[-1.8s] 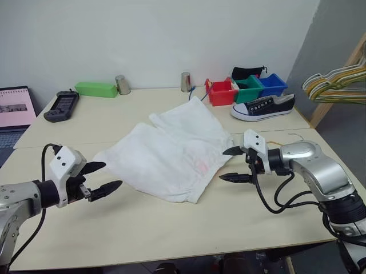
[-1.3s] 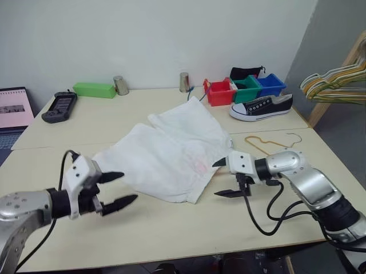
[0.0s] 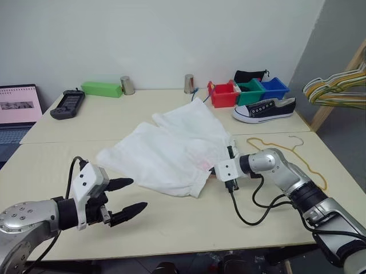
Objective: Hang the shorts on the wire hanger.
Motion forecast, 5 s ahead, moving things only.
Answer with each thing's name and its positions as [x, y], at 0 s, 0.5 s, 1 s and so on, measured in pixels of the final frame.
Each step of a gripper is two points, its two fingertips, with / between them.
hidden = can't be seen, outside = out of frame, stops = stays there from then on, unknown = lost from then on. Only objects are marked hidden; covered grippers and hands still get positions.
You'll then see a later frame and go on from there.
white shorts: [172, 150] [180, 145] [180, 146] [179, 146] [176, 146] [173, 146] [169, 161] [168, 180] [174, 184] [177, 186] [174, 190]
yellow wire hanger: [288, 155] [284, 154] [281, 152] [279, 152] [274, 150] [269, 149] [269, 149] [274, 150] [278, 151] [278, 151] [274, 148]
left gripper: [134, 181]/[148, 204] [133, 178]/[147, 200] [121, 175]/[135, 195] [107, 173]/[121, 189] [115, 173]/[125, 186] [123, 173]/[130, 183] [124, 205]/[126, 207] [120, 232]/[122, 234] [118, 228]/[122, 232] [128, 209]/[133, 225] [172, 174]/[177, 199]
right gripper: [209, 170]/[211, 173] [230, 152]/[232, 158] [228, 156]/[232, 171] [221, 162]/[226, 183] [219, 166]/[221, 180] [216, 170]/[216, 176] [221, 180]/[221, 184] [231, 199]/[232, 204] [235, 213]/[237, 220] [236, 204]/[243, 221] [259, 167]/[259, 188]

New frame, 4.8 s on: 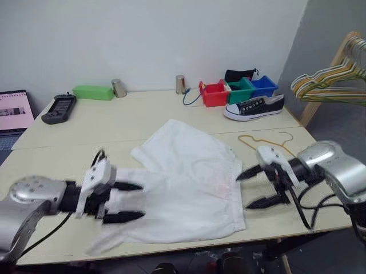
white shorts: [176, 187] [172, 193] [165, 194] [165, 194] [165, 194] [164, 194] [165, 193] [165, 192] [164, 192] stops
yellow wire hanger: [278, 150] [267, 144] [261, 142] [260, 143] [255, 140] [236, 118] [207, 118] [183, 115] [174, 116] [169, 120] [170, 120]
left gripper: [144, 188]/[145, 214] [214, 154]/[224, 176] [215, 151]/[226, 172] [213, 151]/[224, 171] [206, 146]/[217, 165] [179, 127]/[193, 142] [141, 110]/[159, 124] [133, 121]/[148, 133] [138, 139]/[146, 152] [146, 148]/[151, 158] [148, 152]/[150, 155]
right gripper: [236, 180]/[245, 208] [294, 147]/[280, 158] [294, 153]/[281, 162] [288, 159]/[286, 161] [286, 150]/[284, 153] [266, 120]/[265, 122] [237, 111]/[236, 113] [221, 103]/[221, 106] [220, 99]/[219, 102] [216, 100]/[216, 104] [218, 99]/[216, 103]

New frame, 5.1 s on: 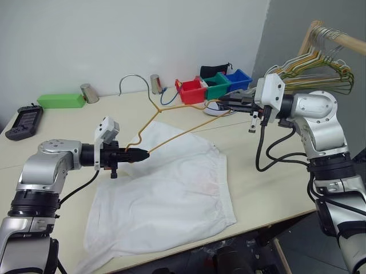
white shorts: [161, 193] [161, 193] [161, 193] [161, 193] [161, 193] [161, 193] [161, 193] [164, 190] [168, 186] [169, 183] [170, 182]
yellow wire hanger: [170, 120] [169, 114] [182, 124] [196, 135] [194, 134] [194, 128] [215, 117] [257, 143] [281, 173] [286, 176] [284, 181]
left gripper: [148, 152]/[150, 155] [148, 146]/[149, 148] [154, 139]/[154, 142] [162, 135]/[162, 138] [161, 135]/[161, 138] [161, 129]/[162, 134] [156, 109]/[168, 131] [160, 138]/[177, 163] [167, 170]/[184, 195] [169, 178]/[185, 203] [169, 179]/[185, 205]
right gripper: [218, 99]/[216, 103] [221, 105]/[218, 122] [226, 110]/[223, 129] [230, 116]/[224, 132] [229, 124]/[228, 127] [228, 120]/[228, 123] [241, 133]/[240, 136] [282, 178]/[280, 181] [310, 217]/[308, 220] [313, 222]/[311, 226] [313, 229]/[311, 233]

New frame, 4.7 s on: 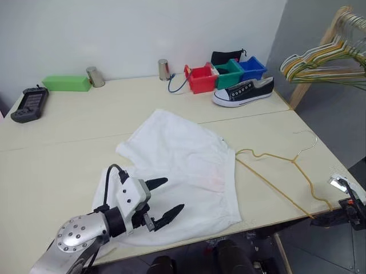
white shorts: [169, 182] [171, 182] [172, 182] [172, 180] [173, 179] [174, 178] [175, 178] [167, 177] [157, 178] [148, 179] [141, 182]
yellow wire hanger: [286, 175] [282, 185] [275, 192] [257, 182] [253, 176] [252, 170] [251, 165] [229, 151] [202, 139] [182, 132] [177, 131]
left gripper: [168, 179]/[185, 204] [169, 179]/[185, 205] [169, 180]/[185, 206] [168, 179]/[183, 206] [167, 178]/[183, 204] [167, 176]/[183, 202] [167, 174]/[182, 200] [161, 149]/[172, 176] [154, 117]/[160, 146] [152, 104]/[153, 131] [150, 117]/[150, 134]
right gripper: [312, 220]/[310, 224] [314, 235]/[312, 239] [312, 245]/[310, 249] [282, 231]/[280, 234] [270, 221]/[268, 225] [262, 213]/[260, 216] [254, 205]/[253, 208] [241, 182]/[240, 184] [227, 159]/[226, 161] [216, 144]/[216, 146] [215, 140]/[214, 143]

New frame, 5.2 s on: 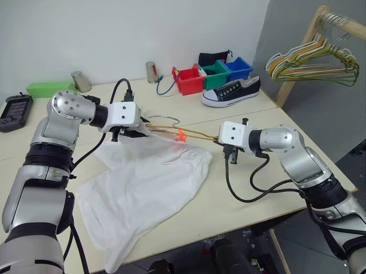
white shorts: [138, 183] [138, 184] [138, 184] [140, 187] [136, 187] [137, 187] [137, 186] [145, 186] [162, 183] stops
yellow wire hanger: [174, 131] [176, 126] [177, 122] [173, 133] [160, 126] [160, 126] [160, 126] [160, 132] [158, 135] stops
left gripper: [150, 122]/[149, 135] [150, 127]/[152, 134] [151, 131]/[155, 134] [141, 145]/[145, 147] [130, 143]/[134, 146] [129, 144]/[133, 147] [129, 144]/[133, 147] [130, 149]/[134, 151] [127, 153]/[131, 155] stops
right gripper: [214, 139]/[213, 142] [211, 135]/[210, 146] [211, 132]/[208, 153] [229, 129]/[222, 149] [211, 158]/[202, 167] [191, 161]/[189, 163] [193, 155]/[192, 156] [204, 150]/[202, 151] [214, 138]/[212, 142] stops

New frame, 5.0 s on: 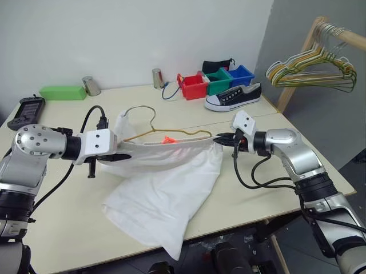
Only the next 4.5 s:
white shorts: [164, 182] [174, 174] [186, 164] [189, 163] [189, 162] [190, 163] [190, 164] [195, 163] [202, 153] [249, 145]
yellow wire hanger: [158, 135] [167, 137] [176, 137] [184, 134] [186, 133] [187, 135] [187, 136] [194, 133] [226, 126] [297, 120]
left gripper: [128, 155]/[132, 157] [135, 152]/[139, 154] [145, 148]/[149, 151] [154, 147]/[158, 149] [157, 147]/[161, 149] [157, 147]/[160, 150] [156, 143]/[158, 148] [161, 123]/[162, 143] [169, 104]/[182, 129] [214, 104]/[230, 130]
right gripper: [215, 136]/[213, 140] [205, 128]/[203, 133] [197, 123]/[195, 128] [206, 123]/[204, 138] [216, 124]/[211, 146] [217, 127]/[214, 144] [218, 133]/[217, 140] [224, 139]/[224, 143] [238, 153]/[237, 155] [288, 155]/[287, 157]

